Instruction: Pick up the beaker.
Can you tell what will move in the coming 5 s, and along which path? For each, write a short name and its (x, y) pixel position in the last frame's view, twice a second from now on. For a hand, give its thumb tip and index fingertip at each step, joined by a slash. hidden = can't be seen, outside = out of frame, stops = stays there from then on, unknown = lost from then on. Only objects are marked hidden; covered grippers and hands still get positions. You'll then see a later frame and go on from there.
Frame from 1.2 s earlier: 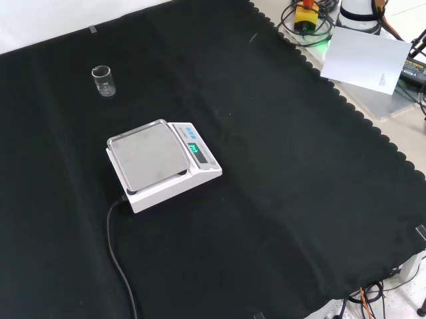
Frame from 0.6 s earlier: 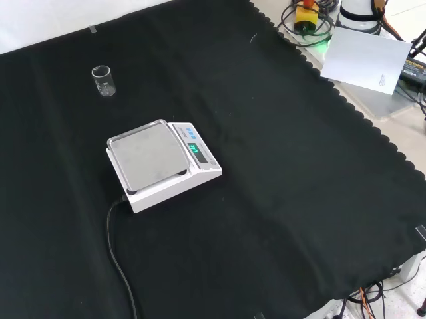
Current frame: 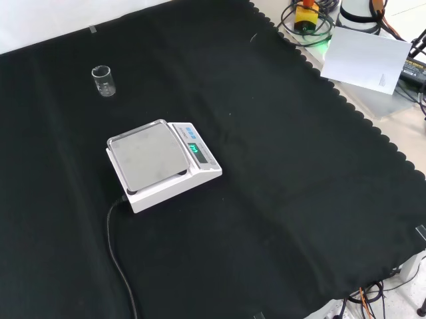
white robot hand: outside outside (139, 14)/(174, 21) (127, 27)/(162, 36) (126, 26)/(161, 35) (109, 18)/(145, 28) (86, 38)/(121, 45) (84, 51)/(119, 55) (83, 64)/(117, 65) (79, 69)/(113, 70) (80, 72)/(112, 73)

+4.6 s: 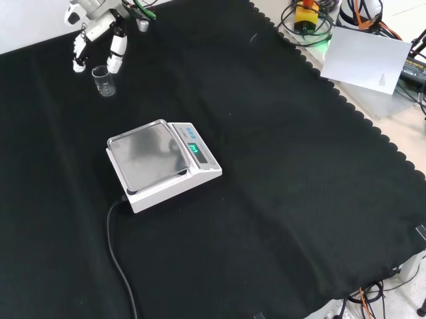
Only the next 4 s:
small clear glass beaker: (104, 81) (104, 81) (104, 81) (108, 79) (113, 77) (122, 76) (116, 65) (106, 51) (99, 40)
white robot hand: (79, 70)/(112, 71) (80, 73)/(112, 74) (82, 76)/(112, 76) (94, 80)/(115, 79) (102, 81)/(118, 80) (113, 81)/(128, 81) (107, 70)/(123, 70) (98, 55)/(114, 56) (90, 44)/(106, 45)

